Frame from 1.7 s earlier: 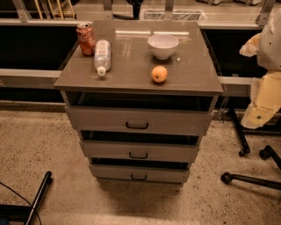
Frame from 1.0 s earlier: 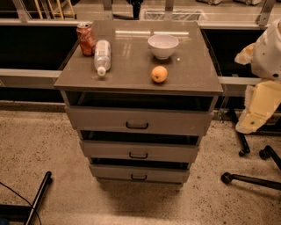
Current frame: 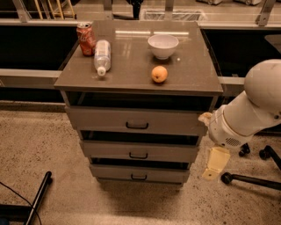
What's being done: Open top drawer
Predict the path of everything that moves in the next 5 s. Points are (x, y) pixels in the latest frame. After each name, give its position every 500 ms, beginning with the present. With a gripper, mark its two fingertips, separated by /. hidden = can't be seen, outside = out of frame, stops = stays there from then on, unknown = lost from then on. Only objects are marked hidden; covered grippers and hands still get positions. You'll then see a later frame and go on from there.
gray top drawer: (139, 113) (139, 113) (139, 113) (139, 113) (139, 115) (138, 117) (138, 120) (138, 124) (137, 130) stops
robot gripper: (199, 118)/(205, 178) (190, 114)/(194, 167) (182, 109)/(183, 157) (177, 107)/(174, 147) (177, 110)/(173, 138) (177, 114)/(175, 140) (177, 120)/(176, 143) (176, 128)/(177, 143) (176, 139)/(177, 150) (176, 138)/(177, 148) (175, 135)/(177, 149)

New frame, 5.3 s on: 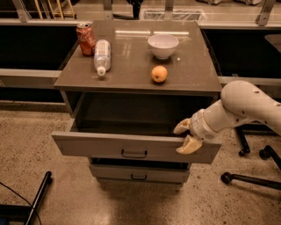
gray top drawer: (137, 128) (137, 128) (137, 128) (137, 128) (137, 133) (136, 138) stops
robot gripper: (174, 132)/(177, 151) (176, 119)/(182, 163) (176, 119)/(184, 168) (174, 134)/(179, 169) (175, 145)/(178, 167) (176, 155)/(178, 166) (176, 156)/(177, 166) (169, 136)/(177, 161) (165, 114)/(178, 155) (174, 121)/(177, 131) (180, 130)/(181, 134)

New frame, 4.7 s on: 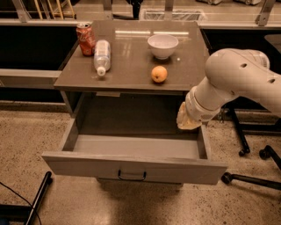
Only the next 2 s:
gray top drawer: (136, 138) (136, 138) (135, 142) (135, 145) (135, 145)
robot gripper: (178, 123)/(179, 127) (180, 133)/(182, 137) (182, 131)/(184, 155) (182, 122)/(186, 168) (182, 116)/(186, 164)

